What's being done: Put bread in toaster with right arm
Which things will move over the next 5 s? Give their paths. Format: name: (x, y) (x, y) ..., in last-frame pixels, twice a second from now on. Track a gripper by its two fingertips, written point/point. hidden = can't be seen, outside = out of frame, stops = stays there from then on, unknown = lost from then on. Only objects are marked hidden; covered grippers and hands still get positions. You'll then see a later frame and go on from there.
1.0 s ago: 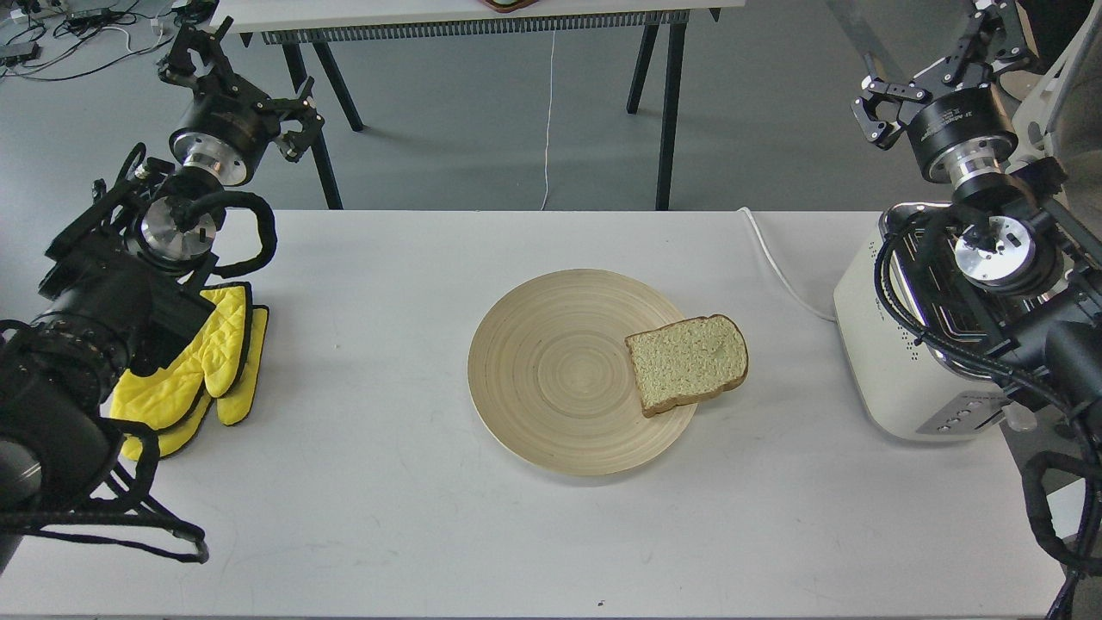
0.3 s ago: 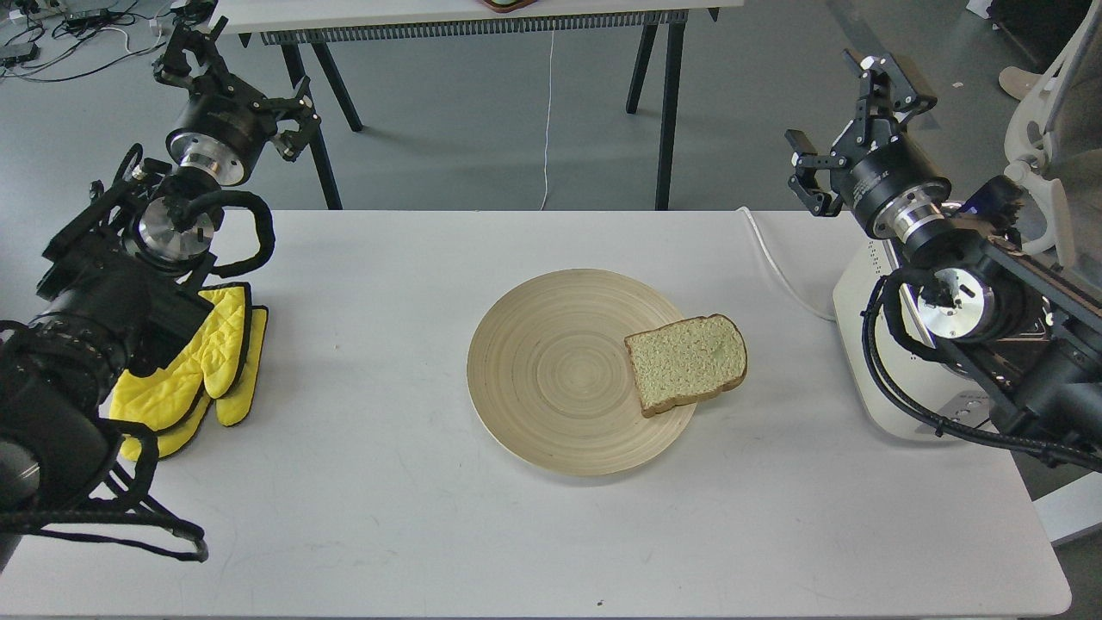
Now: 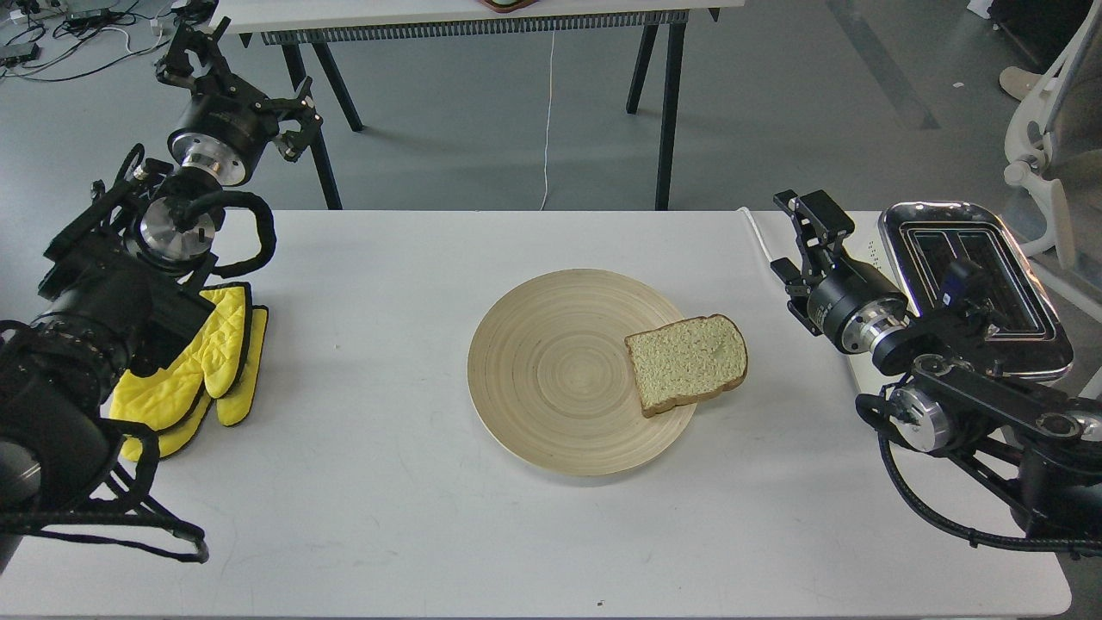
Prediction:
slice of bread: (687, 363) (687, 363) (687, 363) (678, 363) (776, 276) (957, 220) (1017, 263) (991, 253) (975, 252) (947, 271) (943, 274)
robot's right gripper: (780, 198)/(776, 257) (756, 296)/(769, 343) (722, 340)/(729, 358) (710, 346)/(711, 348) (793, 260)/(793, 263) (1052, 175)/(1055, 177) (1054, 234)/(1058, 236) (1017, 218)/(1022, 220) (955, 213)/(1009, 230) (968, 104)/(990, 165) outside

